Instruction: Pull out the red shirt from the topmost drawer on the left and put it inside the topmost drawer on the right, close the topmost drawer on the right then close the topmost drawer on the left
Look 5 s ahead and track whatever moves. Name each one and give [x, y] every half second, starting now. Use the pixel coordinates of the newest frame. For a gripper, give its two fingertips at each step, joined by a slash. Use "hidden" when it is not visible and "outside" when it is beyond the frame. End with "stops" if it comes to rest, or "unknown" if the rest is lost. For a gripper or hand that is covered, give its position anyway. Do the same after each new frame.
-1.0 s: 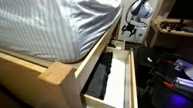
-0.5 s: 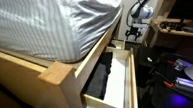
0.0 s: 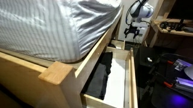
wooden drawer with dark clothes: [112, 76] [112, 76] [111, 75] [109, 75] [107, 74] [106, 74] [101, 73] [98, 72] [94, 71] [89, 70] [84, 69]
gripper: [133, 39]/[126, 38] [139, 42]/[131, 43] [147, 44]/[138, 47] [142, 46]/[135, 49] [141, 48]/[133, 51] [137, 48]/[129, 50] [133, 49]/[125, 49] [132, 51]/[124, 51] [126, 51]/[118, 51] [124, 51]/[116, 50] [117, 49]/[110, 49]

